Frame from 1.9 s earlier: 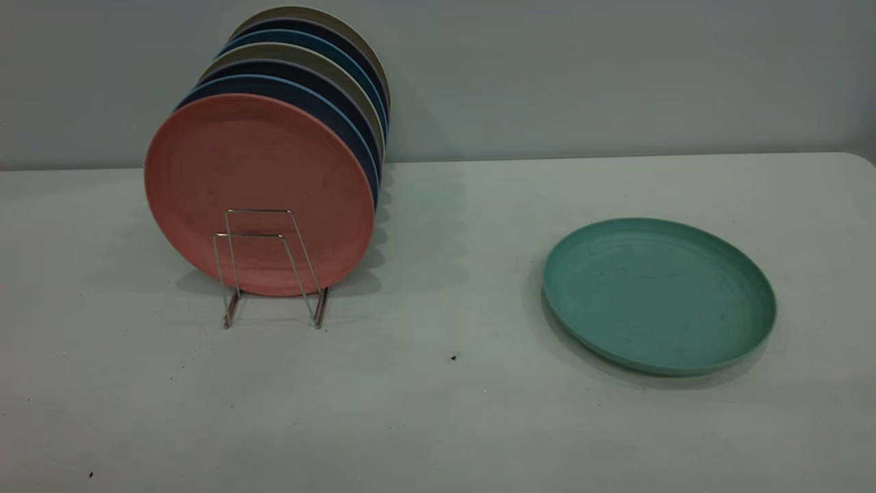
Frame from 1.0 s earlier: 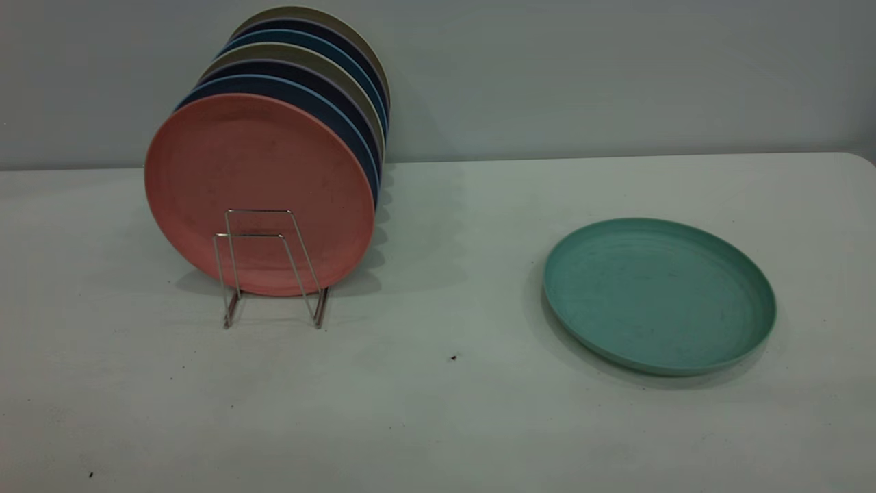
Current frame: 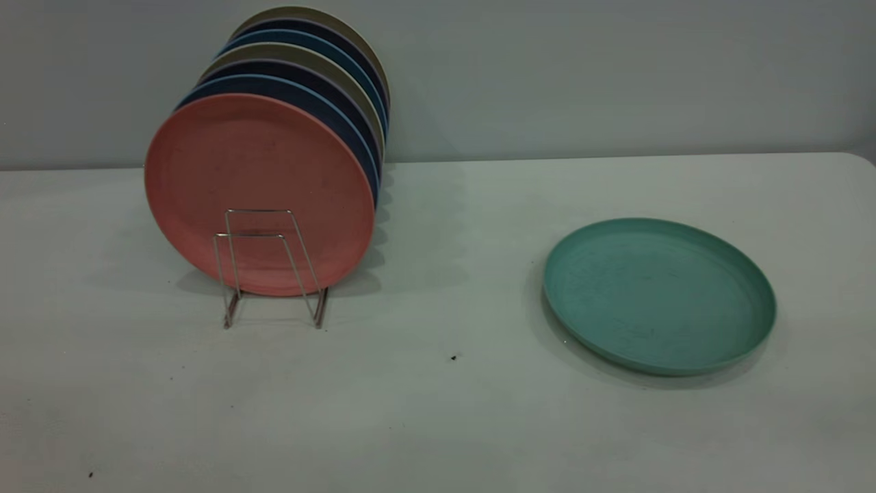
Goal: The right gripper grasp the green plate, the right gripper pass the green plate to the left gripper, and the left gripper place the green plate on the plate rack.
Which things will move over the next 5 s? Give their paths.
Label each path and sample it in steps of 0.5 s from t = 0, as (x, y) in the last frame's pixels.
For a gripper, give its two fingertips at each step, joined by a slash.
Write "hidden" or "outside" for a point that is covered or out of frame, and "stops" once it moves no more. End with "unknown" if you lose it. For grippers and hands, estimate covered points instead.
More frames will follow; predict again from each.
green plate: (660, 296) (660, 296) (660, 296) (659, 296) (650, 293) (641, 291) (590, 278) (530, 263) (502, 262) (465, 253) (223, 111)
robot's left gripper: outside outside (110, 118)/(171, 115) (335, 200)/(386, 199) (379, 219)/(430, 218) (384, 215)/(436, 214) (416, 242)/(469, 235) (430, 227)/(480, 218) (454, 220)/(464, 218) (415, 193)/(424, 193) (198, 26)/(203, 29)
robot's right gripper: outside outside (758, 244)/(815, 257) (751, 261)/(797, 288) (752, 291)/(787, 319) (721, 305)/(740, 321) (685, 276)/(686, 277) (619, 282)/(620, 283) (599, 259)/(606, 268) (680, 84)/(696, 130) (794, 15)/(815, 45)

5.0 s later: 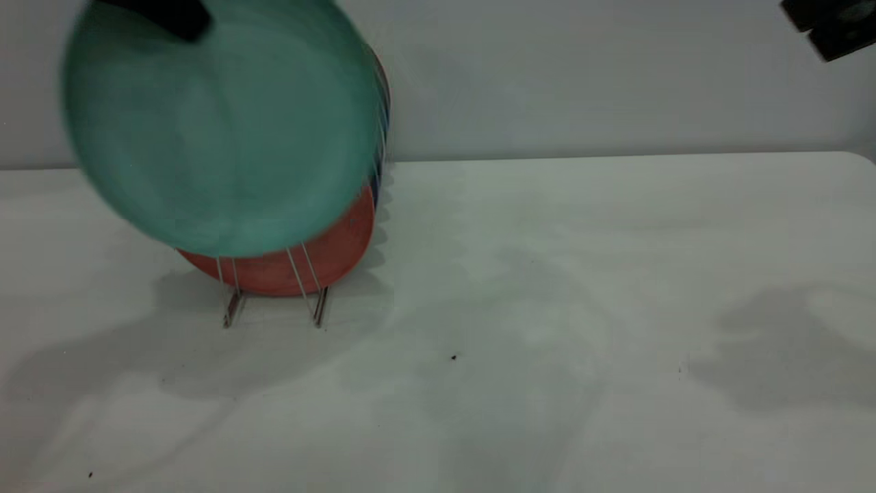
green plate: (223, 111) (151, 92) (174, 111) (197, 129) (212, 157) (237, 199) (248, 218) stops
robot's left gripper: (198, 26)/(203, 29) outside/(158, 8) outside/(187, 4) (212, 36)/(209, 46) (226, 81)/(223, 90) (232, 88)/(225, 111) (224, 67)/(217, 103) outside outside outside outside
robot's right gripper: (794, 15)/(815, 45) outside outside outside outside outside outside outside outside outside outside

